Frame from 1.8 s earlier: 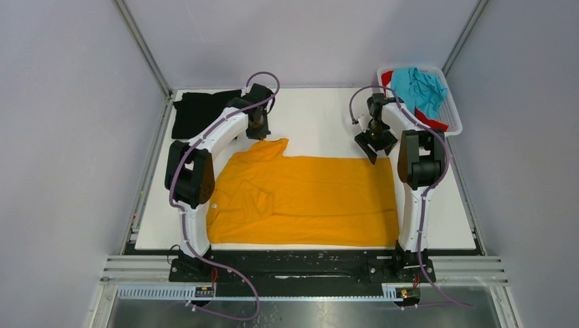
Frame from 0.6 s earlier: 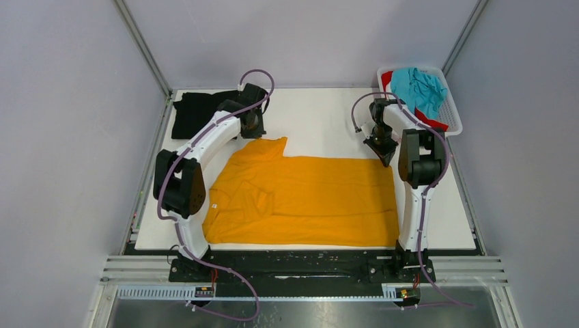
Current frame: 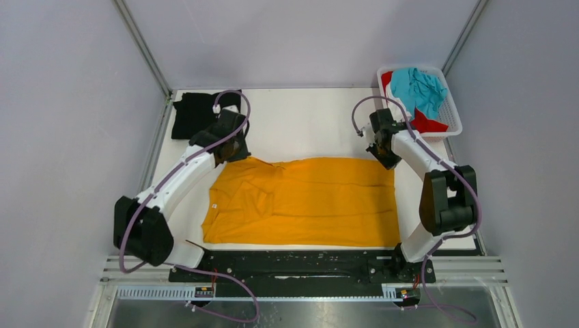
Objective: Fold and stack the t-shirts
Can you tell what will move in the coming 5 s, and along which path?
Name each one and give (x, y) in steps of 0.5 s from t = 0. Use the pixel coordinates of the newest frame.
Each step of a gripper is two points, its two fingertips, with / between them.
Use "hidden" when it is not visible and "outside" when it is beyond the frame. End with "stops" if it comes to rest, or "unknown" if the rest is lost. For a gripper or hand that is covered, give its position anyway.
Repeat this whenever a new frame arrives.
orange t-shirt: (301, 201) (301, 207) (301, 211) (301, 213) (301, 213) (306, 208) (316, 191) (318, 177) (312, 175) stops
robot's left gripper: (243, 155)/(244, 155) (232, 173)/(233, 173) (225, 194)/(225, 194) (225, 209)/(227, 208) (219, 216)/(242, 202) (247, 202)/(266, 187) (280, 145)/(294, 128) (325, 115)/(333, 98) (312, 109)/(326, 95) (279, 163)/(299, 157) (276, 236)/(296, 235)
robot's right gripper: (393, 166)/(393, 166) (396, 170)/(396, 170) (401, 181)/(401, 181) (393, 189)/(397, 187) (388, 180)/(418, 179) (348, 186)/(373, 187) (336, 196)/(359, 199) (302, 207)/(322, 207) (315, 194)/(337, 191) (343, 200)/(367, 199) (336, 233)/(355, 234)

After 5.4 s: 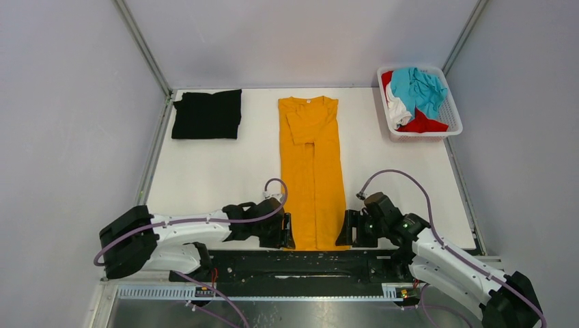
orange t-shirt: (312, 175) (312, 176) (311, 173) (309, 156) (309, 151) (309, 149) (309, 149) (309, 149) (310, 149) (309, 157) (305, 188)
robot's left gripper: (280, 247)/(294, 247) (289, 246)/(290, 246) (290, 243)/(291, 244) (291, 186)/(292, 185) (288, 160)/(289, 159) (283, 155)/(290, 153) (269, 161)/(287, 155) (272, 194)/(285, 190) (283, 193)/(286, 192) (282, 201)/(283, 201) (277, 229)/(278, 229)
robot's right gripper: (336, 243)/(352, 245) (341, 247)/(342, 247) (338, 246)/(338, 246) (334, 193)/(334, 193) (335, 163)/(335, 163) (329, 153)/(333, 154) (330, 158)/(346, 163) (336, 189)/(348, 193) (334, 193)/(341, 195) (337, 204)/(337, 204) (341, 235)/(341, 235)

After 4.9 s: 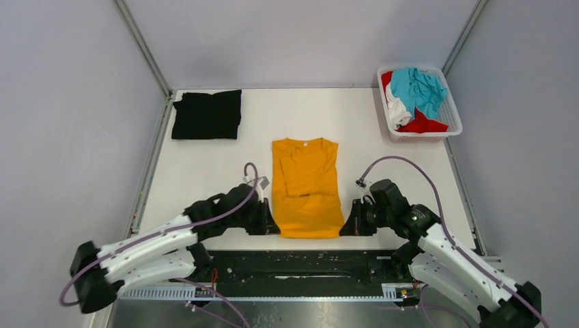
orange t-shirt: (306, 188) (302, 183) (300, 182) (301, 179) (302, 175) (304, 174) (294, 165) (259, 139) (235, 115) (227, 107) (222, 103)
robot's left gripper: (278, 230)/(279, 230) (272, 203)/(273, 203) (267, 163)/(268, 163) (273, 152)/(274, 151) (262, 149)/(282, 142) (270, 168)/(288, 165) (278, 158)/(279, 158) (245, 120)/(246, 120) (221, 95)/(222, 95) (220, 82)/(221, 82) (209, 81)/(210, 81)
robot's right gripper: (340, 233)/(340, 233) (338, 210)/(338, 210) (336, 177)/(336, 177) (336, 162)/(337, 162) (331, 142)/(348, 152) (343, 158)/(363, 167) (356, 161)/(379, 169) (364, 161)/(388, 169) (368, 159)/(391, 168) stops

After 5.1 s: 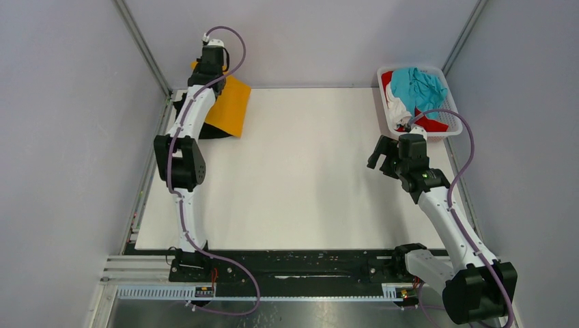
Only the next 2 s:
orange t-shirt: (220, 102) (214, 106) (209, 110) stops
robot's left gripper: (203, 81)/(204, 82) (195, 90)/(198, 90) (178, 94)/(201, 91) (197, 107)/(222, 99) (213, 176)/(235, 166)
robot's right gripper: (370, 159)/(394, 168) (371, 160)/(395, 169) (372, 158)/(396, 168) (375, 160)/(400, 170) (373, 178)/(397, 188)

